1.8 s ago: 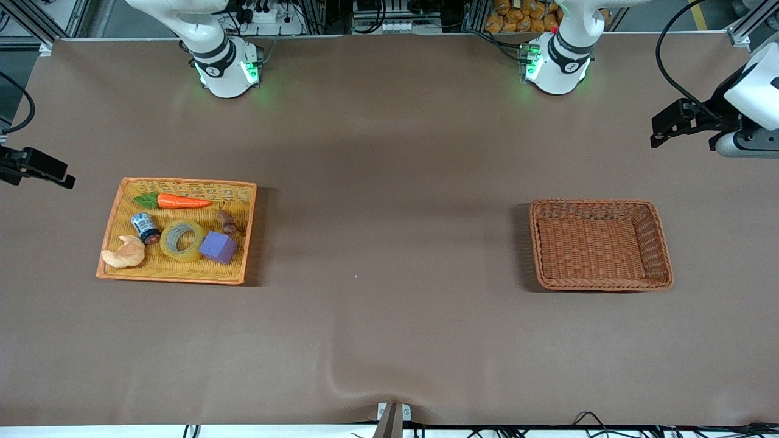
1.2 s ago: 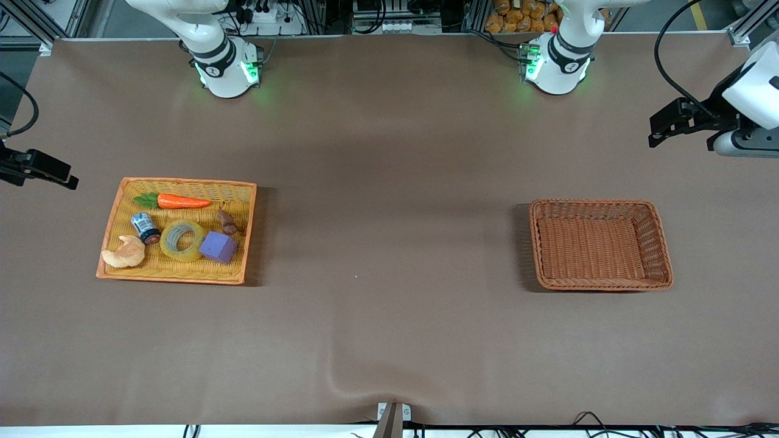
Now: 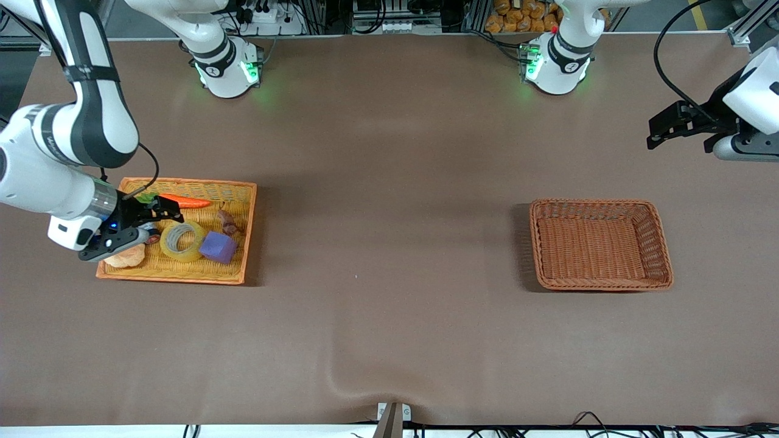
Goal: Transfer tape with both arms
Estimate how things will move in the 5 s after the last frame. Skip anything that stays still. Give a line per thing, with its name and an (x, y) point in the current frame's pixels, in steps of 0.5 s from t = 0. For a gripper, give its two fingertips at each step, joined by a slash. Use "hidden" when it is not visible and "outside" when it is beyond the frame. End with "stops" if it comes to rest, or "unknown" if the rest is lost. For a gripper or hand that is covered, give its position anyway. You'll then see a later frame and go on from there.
yellow tape roll: (183, 241) (183, 241) (183, 241) (183, 241) (176, 248) (210, 252) (331, 239) (397, 225) stops
robot's left gripper: (650, 146)/(702, 148) (647, 151)/(698, 153) (647, 151)/(698, 153) (648, 151)/(699, 153) (648, 151)/(699, 153) (653, 152)/(704, 153) (650, 161)/(700, 162) (618, 187)/(664, 191) (566, 229)/(609, 229) (518, 244)/(558, 243) (455, 234)/(492, 233)
robot's right gripper: (146, 234)/(180, 220) (166, 235)/(193, 215) (179, 239)/(202, 219) (192, 234)/(199, 227) (176, 231)/(182, 225) (217, 240)/(225, 234) (338, 227)/(346, 223) (411, 218)/(419, 216) (409, 221)/(419, 219) (365, 235)/(399, 229) (256, 256)/(297, 252)

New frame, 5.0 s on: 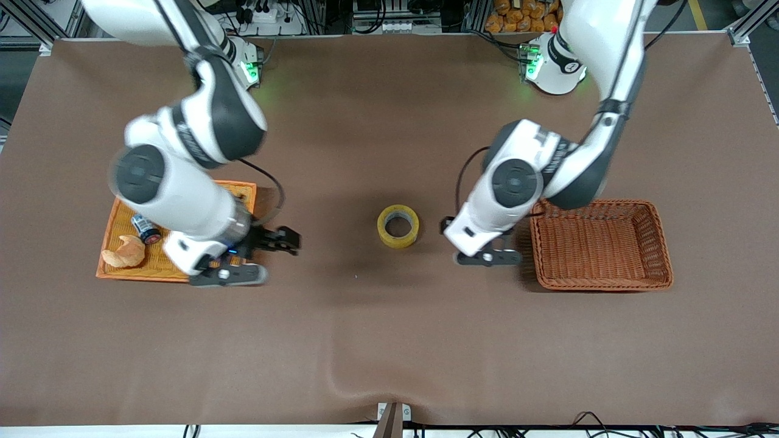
yellow tape roll: (398, 226) (398, 226) (398, 226) (396, 228) (412, 230) (463, 235) (515, 240) (562, 242) (598, 237) stops
robot's left gripper: (451, 233)/(488, 233) (407, 216)/(440, 217) (396, 217)/(428, 219) (401, 225)/(421, 225) (406, 231)/(413, 230) (438, 245)/(446, 242) (518, 254)/(526, 250) (590, 229)/(598, 224) (630, 227)/(637, 224) (610, 231)/(618, 227) (612, 241)/(638, 229)
robot's right gripper: (252, 255)/(293, 251) (157, 214)/(200, 213) (65, 192)/(113, 190) (23, 170)/(72, 165) (35, 165)/(84, 160) (33, 166)/(82, 163) (28, 170)/(78, 167) (30, 171)/(79, 168) stops

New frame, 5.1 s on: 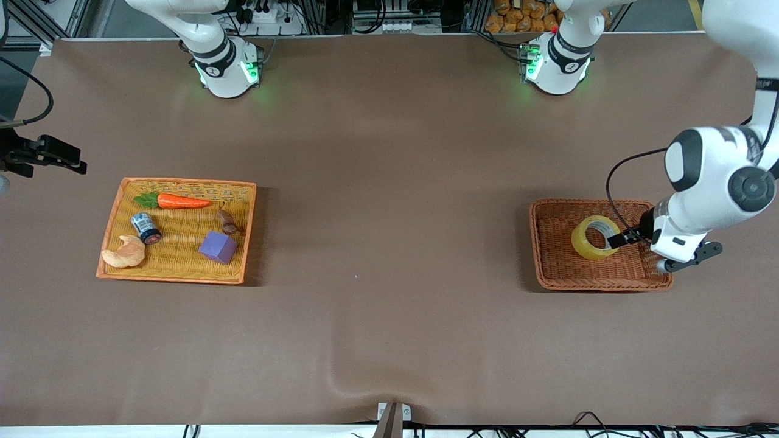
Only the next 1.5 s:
robot's left gripper: (614, 244)/(644, 231) (627, 223)/(667, 211) (639, 170)/(686, 163) (642, 156)/(692, 156)

